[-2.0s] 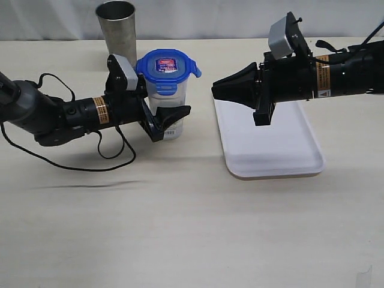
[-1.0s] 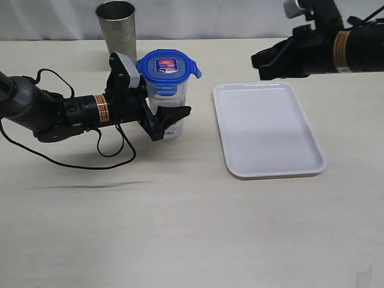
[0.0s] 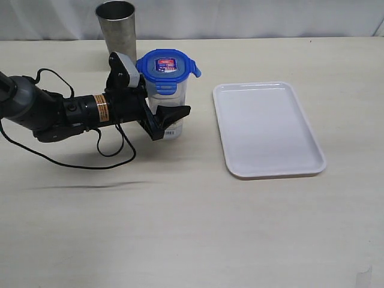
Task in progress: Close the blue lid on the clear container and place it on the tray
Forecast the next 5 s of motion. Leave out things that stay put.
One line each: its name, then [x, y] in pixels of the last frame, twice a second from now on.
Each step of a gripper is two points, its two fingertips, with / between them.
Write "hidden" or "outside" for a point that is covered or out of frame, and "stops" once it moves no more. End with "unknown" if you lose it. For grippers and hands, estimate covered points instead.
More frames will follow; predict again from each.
clear container with blue lid: [167, 94] [167, 94] [166, 93] [165, 93] [165, 93] [165, 93] [166, 93] [165, 93] [162, 92] [156, 89] [155, 95]
robot's right gripper: outside [206, 27]/[227, 35] [182, 62]/[202, 68] [178, 67]/[197, 74] [180, 64]/[199, 70] [185, 43]/[204, 49] [174, 55]/[194, 58] [175, 66]/[194, 70] [173, 70]/[186, 74] [160, 78]/[175, 85] [158, 76]/[177, 83]

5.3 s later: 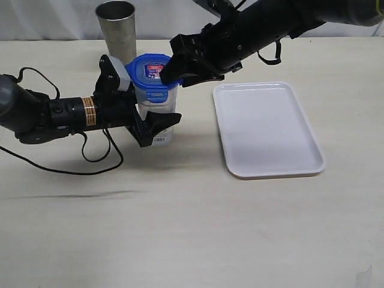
clear container with blue lid: [155, 98] [152, 113] [152, 122] [152, 122] [152, 122] [151, 120] [150, 115] [151, 117] [153, 122] [157, 126] [157, 129]
robot's left gripper: [166, 93]/[182, 117] [168, 113]/[181, 141] [168, 114]/[181, 142] [168, 114]/[181, 142] [168, 113]/[181, 141] [167, 112]/[180, 140] [163, 108]/[178, 133] [163, 108]/[178, 135] [169, 110]/[180, 143] [173, 111]/[178, 151] [174, 114]/[178, 154]
robot's right gripper: [159, 81]/[178, 85] [162, 96]/[182, 97] [158, 107]/[171, 94] [144, 111]/[151, 85] [153, 122]/[158, 93] [152, 129]/[152, 100] [153, 123]/[152, 98] [151, 124]/[153, 94] [140, 122]/[150, 87] [155, 111]/[164, 85] [161, 128]/[169, 104]

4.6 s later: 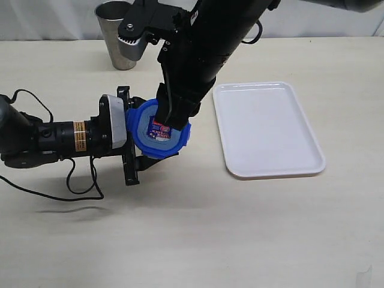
clear container with blue lid: [158, 127] [157, 129] [155, 121] [153, 119] [156, 120] [160, 121] [157, 119] stops
robot's left gripper: [173, 111]/[178, 151] [174, 114]/[178, 154] [175, 116]/[178, 157] [167, 110]/[180, 140] [170, 112]/[181, 144] [169, 115]/[179, 148] [168, 113]/[179, 145] [163, 108]/[176, 138] stops
robot's right gripper: [159, 122]/[167, 97] [162, 128]/[169, 106] [162, 132]/[168, 114] [168, 82]/[178, 68] [172, 99]/[174, 97] [187, 110]/[188, 108] [195, 116]/[197, 114] [185, 74]/[189, 72] [122, 75]/[143, 69] [153, 94]/[156, 93] [152, 96]/[155, 94]

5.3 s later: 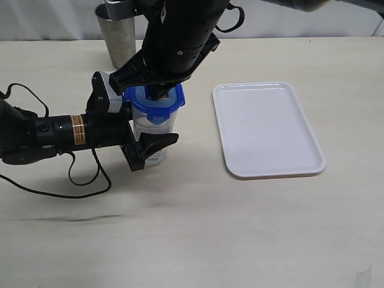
clear container with blue lid: [154, 118] [148, 118] [145, 118] [144, 118] [143, 117] [142, 118] [145, 115] [160, 98] [156, 95] stops
robot's left gripper: [165, 108]/[178, 137] [160, 105]/[174, 134] [157, 108]/[170, 137] [155, 114]/[168, 143] [145, 111]/[158, 140] [147, 115]/[158, 143] [150, 109]/[159, 144] [153, 93]/[170, 124] [147, 89]/[167, 119] stops
robot's right gripper: [152, 95]/[155, 94] [152, 96]/[155, 94] [152, 96]/[155, 95] [152, 96]/[155, 95] [151, 95]/[153, 93] [150, 95]/[153, 93] [142, 63]/[151, 57] [156, 64]/[177, 59] [132, 38]/[151, 31] [125, 65]/[154, 52] [123, 75]/[151, 64]

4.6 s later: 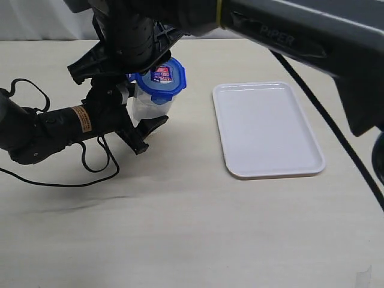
clear container with blue lid: [155, 94] [155, 94] [154, 91] [154, 91] [153, 90] [153, 89] [152, 89] [153, 88] [157, 92] [163, 96] [169, 99]
robot's left gripper: [147, 90]/[167, 119] [147, 90]/[167, 119] [144, 90]/[166, 117] [146, 89]/[166, 117] [145, 89]/[166, 116] [144, 89]/[165, 115] [144, 88]/[165, 115] [143, 88]/[164, 114] [149, 92]/[168, 120] [154, 94]/[171, 123] [156, 93]/[173, 122]
robot's right gripper: [123, 77]/[151, 65] [125, 82]/[152, 70] [128, 82]/[147, 72] [130, 82]/[143, 74] [130, 83]/[142, 73] [129, 82]/[141, 73] [129, 84]/[140, 73] [134, 79]/[143, 69] [123, 90]/[136, 78] [122, 70]/[139, 56] [157, 12]/[164, 8]

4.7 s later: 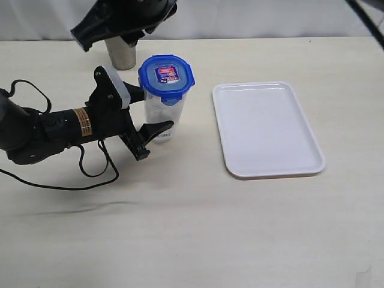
clear container with blue lid: [166, 97] [172, 99] [178, 102] [185, 106] [186, 107] [181, 108] [180, 107] [182, 107] stops
robot's left gripper: [154, 94]/[171, 123] [159, 93]/[175, 123] [162, 89]/[180, 117] [177, 102]/[190, 132] [176, 104]/[189, 133] [176, 104]/[188, 133] [176, 103]/[188, 131] [175, 103]/[188, 131] [175, 103]/[188, 131] [175, 91]/[192, 126] [187, 91]/[204, 121]
robot's right gripper: [128, 41]/[147, 28] [213, 47]/[215, 46] [202, 86]/[205, 86] [226, 62]/[228, 62] [193, 92]/[196, 92] [164, 104]/[166, 103] [166, 95]/[168, 94] [170, 82]/[172, 81] [176, 78]/[178, 77] stops

